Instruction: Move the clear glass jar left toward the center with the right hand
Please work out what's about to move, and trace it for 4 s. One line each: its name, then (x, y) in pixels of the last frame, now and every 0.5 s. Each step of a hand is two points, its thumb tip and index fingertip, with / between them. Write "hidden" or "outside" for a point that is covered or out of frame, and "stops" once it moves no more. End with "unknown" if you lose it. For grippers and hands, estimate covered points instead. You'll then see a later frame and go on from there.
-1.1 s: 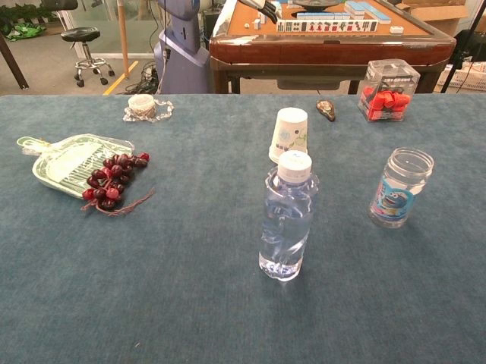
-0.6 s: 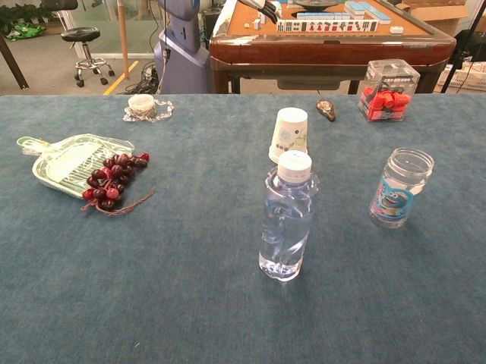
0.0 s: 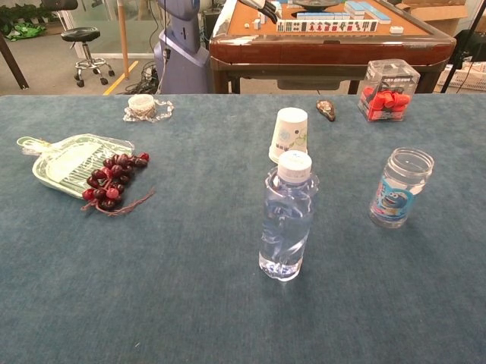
clear jar with blue cartoon label: (400, 189) (400, 189) (396, 188) (376, 186) (347, 182) (319, 177) (305, 175) stops
right robot hand: outside (468, 178)/(433, 91) (422, 187)/(384, 106) (396, 187)/(358, 108) (367, 183)/(330, 105) (339, 178)/(302, 100) (328, 176)/(291, 99) (393, 168)/(352, 84) outside

